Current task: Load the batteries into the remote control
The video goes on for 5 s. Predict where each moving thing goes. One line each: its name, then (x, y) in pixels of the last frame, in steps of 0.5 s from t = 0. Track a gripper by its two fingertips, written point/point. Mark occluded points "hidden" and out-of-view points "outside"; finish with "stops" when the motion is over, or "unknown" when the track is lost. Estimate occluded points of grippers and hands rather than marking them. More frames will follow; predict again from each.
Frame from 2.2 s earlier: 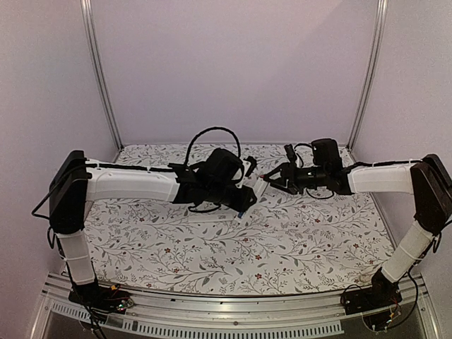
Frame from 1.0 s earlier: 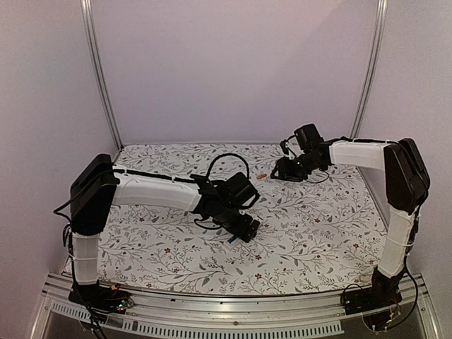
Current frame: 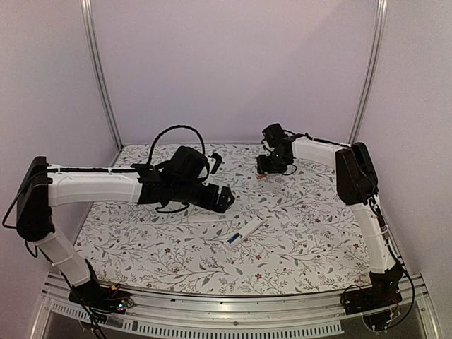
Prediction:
orange battery: (262, 177) (262, 177) hidden (266, 186) (266, 185) (251, 199) (241, 215) (241, 224) (241, 231) (242, 220) (236, 228)
robot's left gripper: (207, 192)/(233, 200) (203, 191)/(229, 199) (200, 191)/(225, 198) (193, 188)/(219, 194) (199, 192)/(218, 199) (218, 201)/(227, 225) (225, 212)/(227, 231) (231, 217)/(232, 231) (233, 230)/(233, 232) (234, 222)/(235, 224) (231, 229)/(232, 230)
robot's right gripper: (259, 171)/(273, 170) (259, 174)/(271, 173) (260, 177)/(267, 176) (265, 183)/(266, 182) (266, 189)/(268, 188) (247, 197)/(248, 197) (237, 217)/(238, 217) (236, 227)/(237, 226) (236, 230)/(237, 229) (249, 204)/(255, 204) (258, 197)/(264, 198)

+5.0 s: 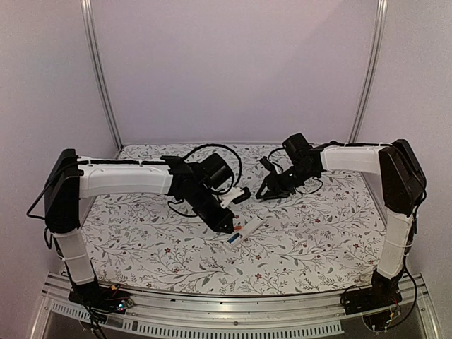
orange battery: (236, 228) (233, 237) (234, 238) (235, 238) (233, 240) (234, 240) (234, 241) (239, 243) stops
robot's left gripper: (230, 230)/(231, 231) (227, 241)/(228, 242) (227, 240)/(229, 241) (228, 241)/(233, 243) (225, 231)/(235, 236) (210, 207)/(228, 222) (219, 230)/(232, 242) (226, 244)/(235, 253) (228, 242)/(234, 253) (234, 231)/(233, 248) (238, 241)/(234, 252)
robot's right gripper: (257, 197)/(264, 198) (263, 202)/(269, 204) (263, 197)/(269, 199) (263, 197)/(269, 199) (263, 197)/(268, 199) (265, 212)/(272, 214) (261, 220)/(267, 223) (255, 215)/(261, 218) (250, 212)/(255, 215) (252, 214)/(258, 216) (254, 221)/(259, 222)

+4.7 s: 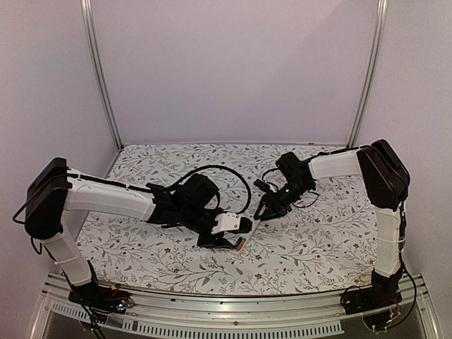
robot's left gripper: (236, 234)/(234, 249) (237, 243)/(233, 254) (240, 246)/(237, 254) (241, 250)/(238, 257) (241, 246)/(237, 255) (240, 247)/(237, 253) (238, 249)/(236, 254) (239, 248)/(237, 251) (242, 247)/(242, 248) (242, 236)/(241, 243) (217, 179)/(235, 202)
robot's right gripper: (255, 218)/(261, 220) (253, 222)/(258, 223) (253, 222)/(258, 222) (253, 222)/(258, 223) (253, 222)/(258, 223) (253, 222)/(258, 222) (253, 222)/(257, 222) (253, 222)/(257, 222) (252, 222)/(257, 222) (253, 221)/(258, 221) (260, 206)/(267, 208)

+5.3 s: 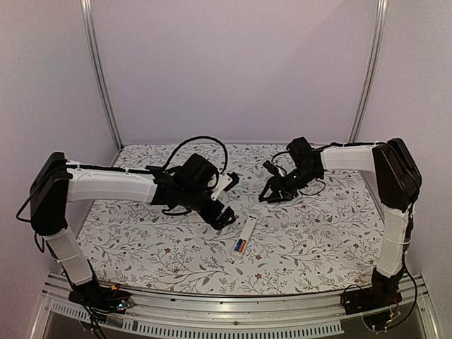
white battery cover: (210, 218) hidden (210, 218) (210, 218) (210, 218) (210, 218) (210, 218) (214, 218) (219, 218) (223, 212) (231, 206)
robot's left gripper: (216, 203)/(234, 222) (232, 229)/(250, 249) (240, 235)/(248, 248) (241, 231)/(241, 239) (219, 202)/(222, 217) (184, 210)/(194, 215) (183, 216)/(193, 218) (192, 218)/(201, 219) (196, 217)/(204, 218) (196, 217)/(208, 218) (193, 189)/(212, 203)
robot's right gripper: (261, 200)/(268, 201) (258, 192)/(266, 194) (271, 188)/(279, 191) (273, 188)/(280, 191) (271, 187)/(279, 190) (247, 198)/(254, 199) (235, 207)/(242, 209) (232, 217)/(238, 218) (237, 217)/(239, 218) (238, 210)/(238, 211) (248, 198)/(248, 198)

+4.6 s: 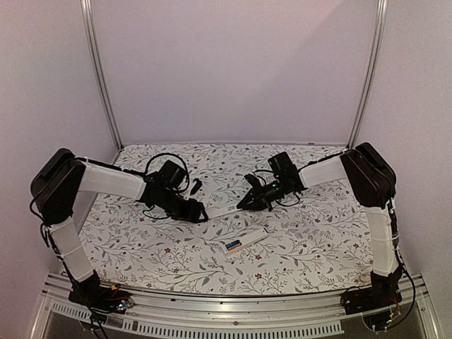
white battery cover: (223, 211) (232, 205) (234, 216) (235, 225) (241, 231) (244, 235) (247, 236) (248, 237) (248, 236) (248, 235) (250, 245)
robot's left gripper: (193, 217)/(208, 219) (199, 194)/(216, 213) (217, 217)/(222, 234) (221, 228)/(224, 238) (228, 233)/(231, 240) (226, 245)/(230, 251) (231, 244)/(235, 250) stops
robot's right gripper: (239, 207)/(240, 208) (251, 200)/(251, 201) (252, 215)/(252, 215) (252, 215)/(252, 216) (258, 210)/(262, 214) (259, 210)/(266, 215) (260, 216)/(266, 220) (260, 218)/(266, 221) (260, 218)/(266, 222) (261, 221)/(268, 225) (262, 222)/(269, 226)

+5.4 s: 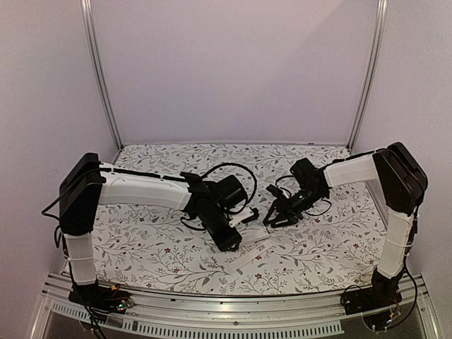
white battery cover: (251, 255) (251, 255) (251, 255) (251, 255) (250, 256) (250, 258) (249, 260) (248, 261) stops
robot's left gripper: (228, 238)/(236, 250) (243, 247)/(252, 262) (248, 252)/(257, 266) (246, 255)/(251, 263) (244, 257)/(249, 264) (240, 253)/(247, 264) (214, 264)/(223, 278) (221, 269)/(228, 279) (226, 268)/(233, 277) (222, 269)/(228, 279) (219, 268)/(224, 276)
robot's right gripper: (265, 223)/(272, 226) (273, 225)/(280, 226) (277, 220)/(283, 223) (277, 220)/(284, 223) (277, 220)/(284, 223) (276, 226)/(282, 228) (271, 243)/(278, 244) (266, 246)/(271, 247) (264, 249)/(265, 250) (266, 250)/(270, 251) (266, 248)/(271, 250)

